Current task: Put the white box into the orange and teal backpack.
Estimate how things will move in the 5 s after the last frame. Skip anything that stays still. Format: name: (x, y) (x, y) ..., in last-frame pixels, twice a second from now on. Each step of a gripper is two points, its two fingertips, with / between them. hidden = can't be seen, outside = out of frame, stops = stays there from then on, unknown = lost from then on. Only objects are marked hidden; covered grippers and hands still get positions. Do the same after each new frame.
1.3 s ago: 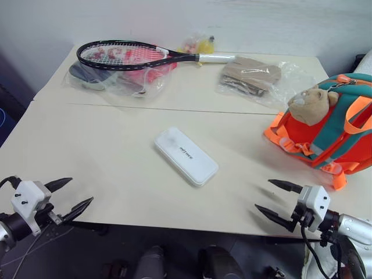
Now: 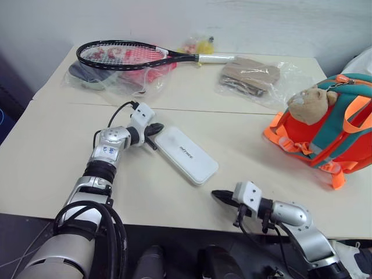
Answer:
white rectangular box: (186, 156) (194, 165) (195, 170) (193, 171) (188, 170) (179, 167) (163, 164) (144, 153) (123, 139) (107, 117) (125, 119)
orange and teal backpack: (335, 124) (339, 127) (339, 126) (340, 127) (339, 126) (337, 125) (337, 125) (323, 124) (278, 129) (233, 141) (235, 141)
tan plush keychain: (310, 106) (315, 107) (315, 107) (316, 108) (315, 107) (312, 106) (312, 106) (286, 102) (232, 115) (191, 144) (192, 149)
left gripper: (164, 126)/(162, 124) (162, 155)/(161, 153) (153, 171)/(151, 171) (163, 165)/(159, 171) (176, 164)/(172, 171) (171, 167)/(168, 172) (157, 168)/(155, 172) (139, 158)/(138, 163) (121, 144)/(120, 149) (105, 126)/(104, 132) (120, 129)/(118, 136)
right gripper: (211, 192)/(212, 191) (223, 177)/(224, 176) (229, 172)/(231, 171) (227, 173)/(228, 171) (224, 174)/(225, 172) (270, 186)/(280, 178) (309, 166)/(318, 168) (276, 138)/(281, 144) (229, 148)/(233, 147) (214, 178)/(217, 176) (214, 177)/(217, 174)

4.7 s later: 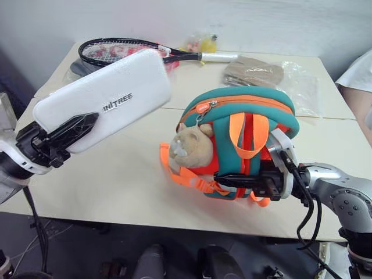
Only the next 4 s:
white rectangular box: (103, 101) (140, 130) (213, 122) hidden hidden hidden hidden hidden hidden
orange and teal backpack: (235, 142) (235, 141) (238, 135) (230, 137) (234, 135) (233, 134) (221, 131) (229, 132) (234, 134)
tan plush keychain: (191, 146) (192, 151) (189, 142) (173, 144) (187, 144) (197, 144) (159, 144) (159, 149) (161, 149)
left gripper: (99, 114)/(98, 121) (134, 139)/(131, 145) (201, 128)/(201, 126) (176, 138)/(179, 117) (172, 153)/(171, 121) (185, 148)/(182, 135) (150, 144)/(148, 138) (151, 154)/(148, 146) (149, 164)/(144, 152)
right gripper: (213, 178)/(217, 176) (214, 176)/(217, 173) (212, 171)/(215, 169) (209, 171)/(213, 169) (209, 167)/(213, 166) (208, 165)/(212, 164) (208, 164)/(211, 163) (209, 163)/(213, 163) (213, 166)/(218, 167)

